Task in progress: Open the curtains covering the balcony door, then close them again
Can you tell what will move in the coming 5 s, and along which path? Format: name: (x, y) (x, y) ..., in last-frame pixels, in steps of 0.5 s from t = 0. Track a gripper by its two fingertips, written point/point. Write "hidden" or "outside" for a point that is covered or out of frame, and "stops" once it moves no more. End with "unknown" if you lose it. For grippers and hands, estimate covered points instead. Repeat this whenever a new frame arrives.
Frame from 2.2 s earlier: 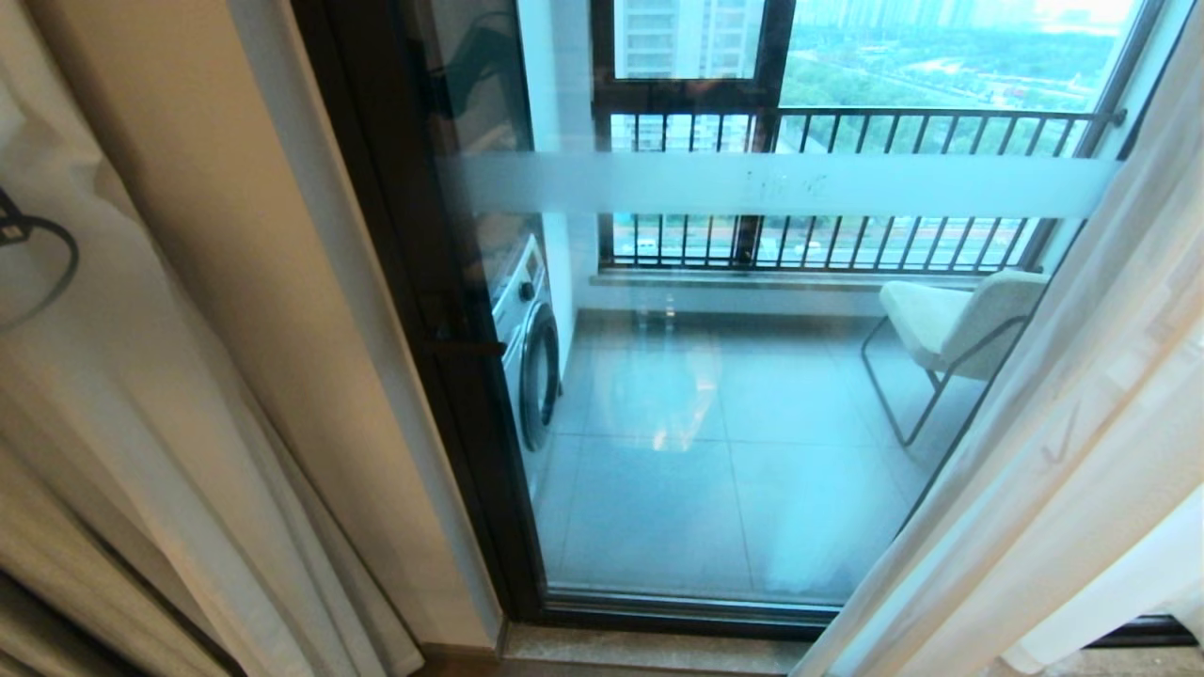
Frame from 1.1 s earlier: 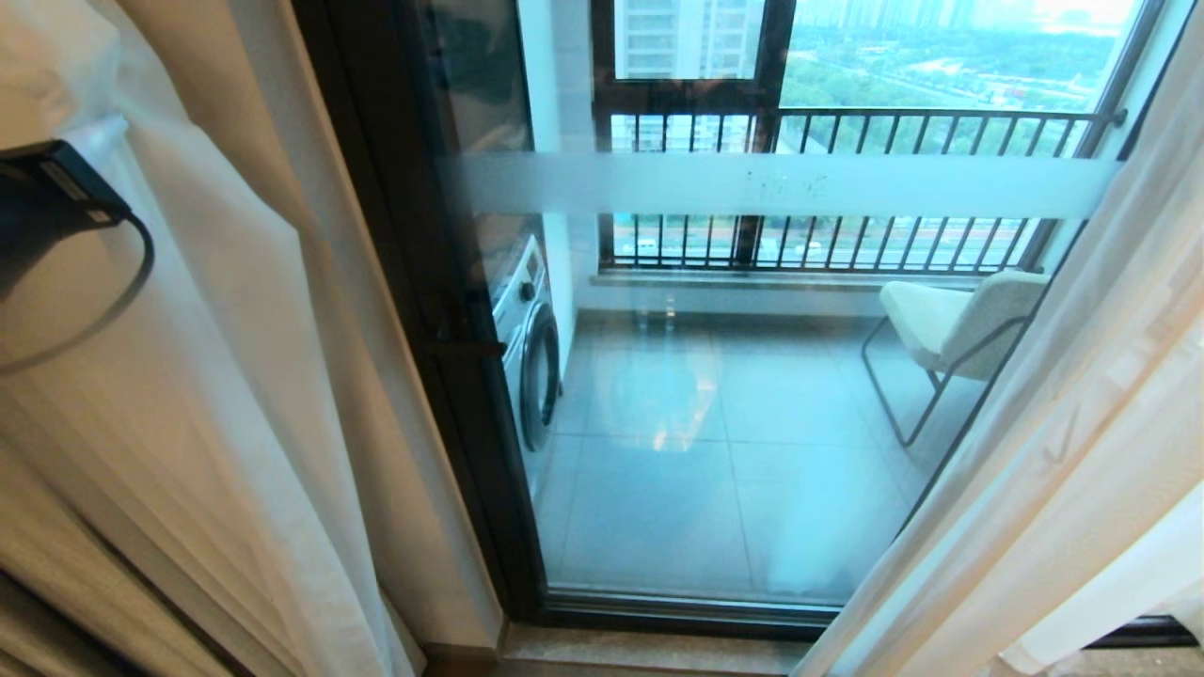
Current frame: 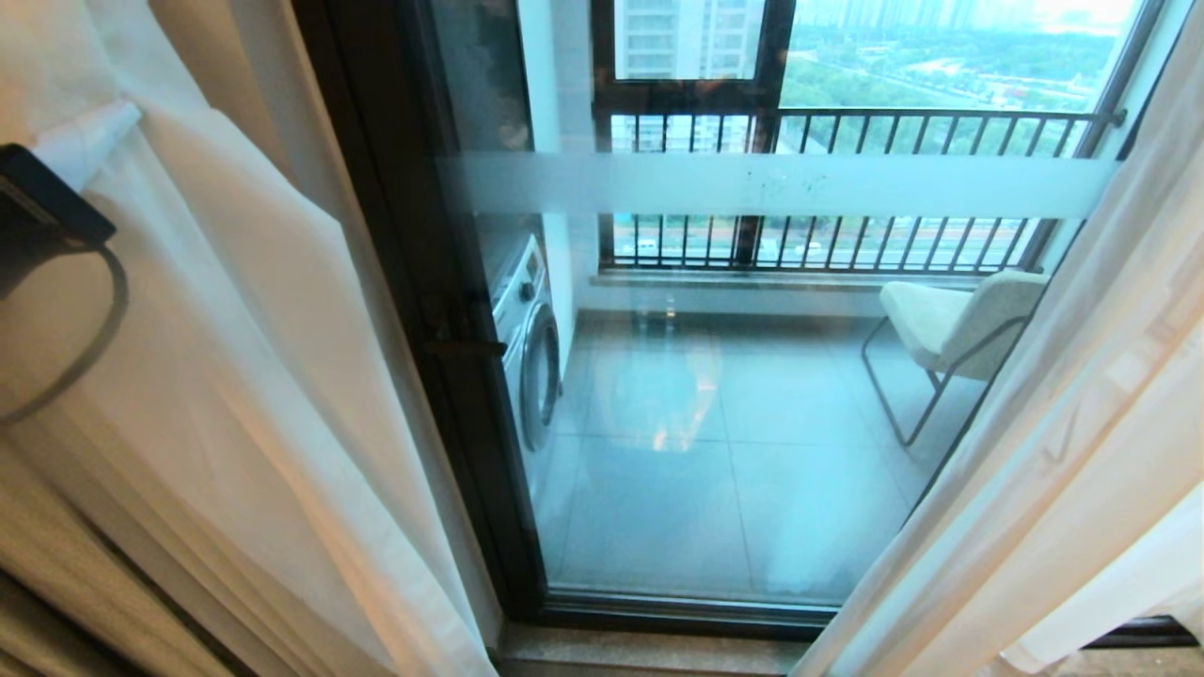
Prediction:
robot's left gripper: (116, 112)/(119, 111) (120, 117)/(124, 116) (172, 135)/(176, 135) (214, 127)/(218, 126) (220, 128)/(223, 127) (220, 128)/(224, 128) (218, 126)/(222, 126) (217, 122)/(221, 122) (218, 113)/(221, 112) (222, 105)/(226, 104) (223, 96)/(227, 95)

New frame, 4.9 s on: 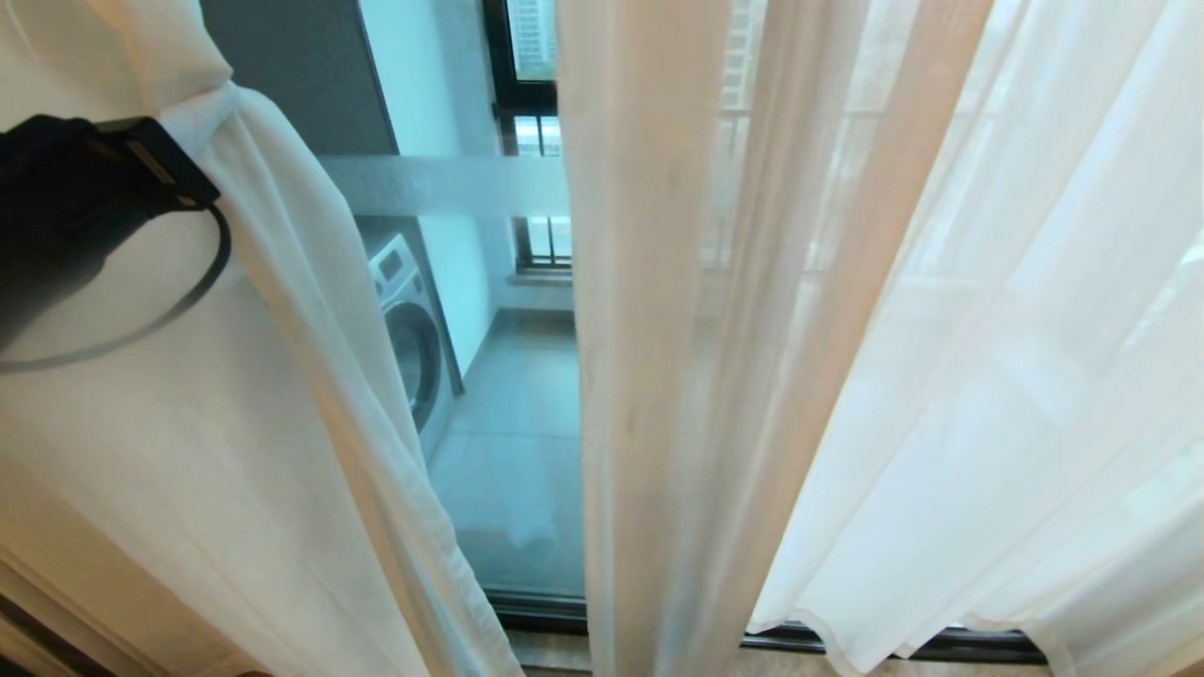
white sheer curtain: (216, 367) (216, 367) (211, 372) (190, 375) (186, 379) (187, 384) (179, 385) (175, 374) (179, 361) (213, 352) (278, 337)
robot's left gripper: (223, 96)/(227, 95) (223, 96)/(226, 95) (223, 96)/(227, 95) (223, 97)/(227, 96) (221, 94)/(224, 94) (194, 69)/(198, 68) outside outside outside outside (451, 21)/(455, 21)

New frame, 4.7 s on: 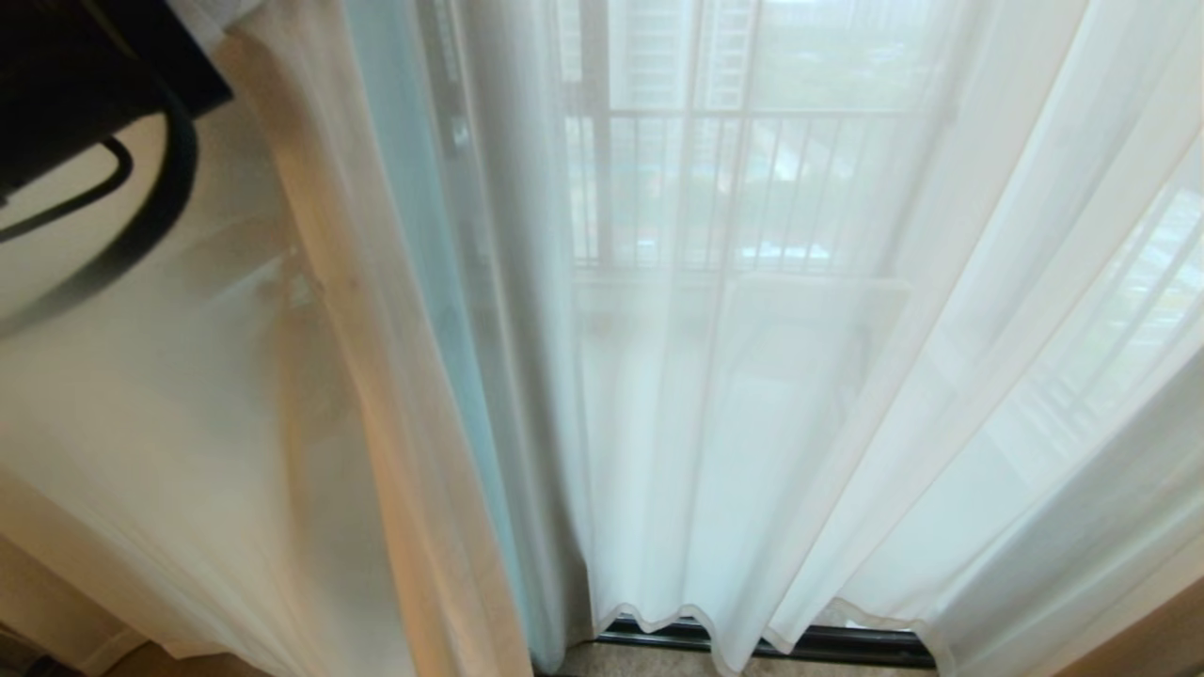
white sheer curtain: (235, 348) (313, 329) (352, 329) (340, 329) (319, 334) (304, 335) (291, 335) (286, 335) (282, 337) (278, 339) (269, 340)
robot's left gripper: outside (548, 92)/(553, 93) (643, 154)/(647, 155) (621, 198)/(624, 198) (586, 235)/(589, 236) (558, 258)/(561, 258) (535, 279)/(539, 280) (536, 293)/(539, 294) (517, 295)/(555, 301) (480, 299)/(556, 312) (428, 322)/(526, 342)

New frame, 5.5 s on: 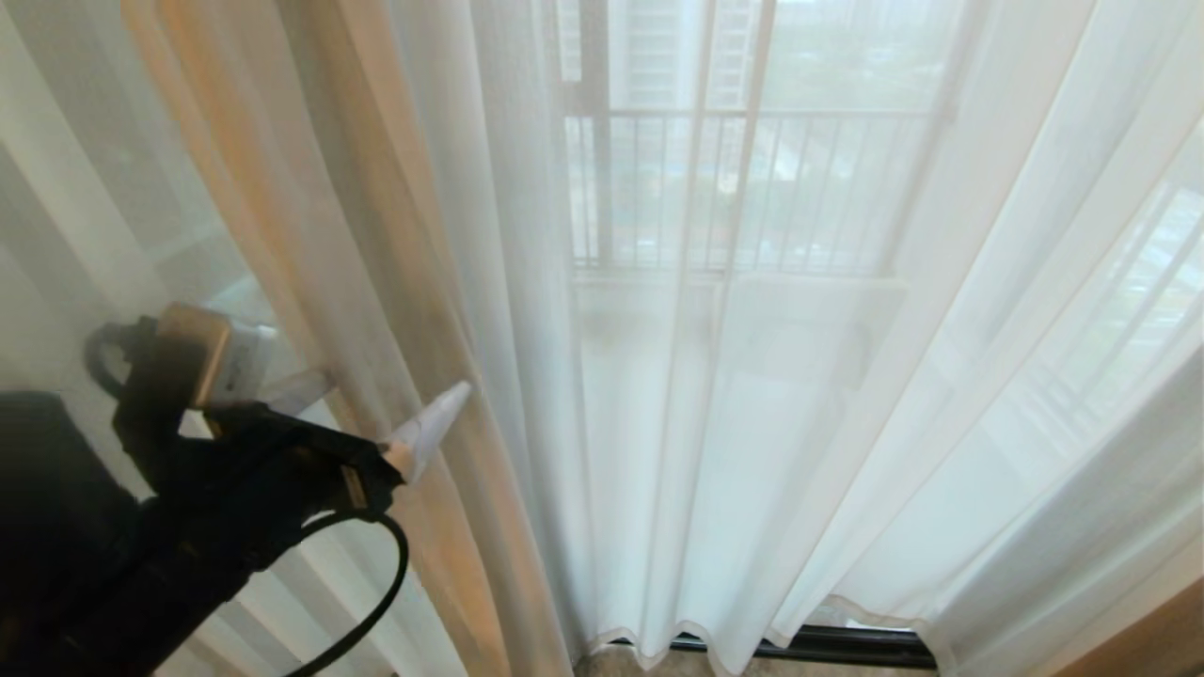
white sheer curtain: (260, 342) (251, 342) (242, 342) stops
robot's left gripper: (348, 370)/(462, 395) (235, 410)/(366, 429) (199, 460)/(268, 470) (154, 472)/(159, 473) (82, 567)/(86, 568) outside outside outside stops

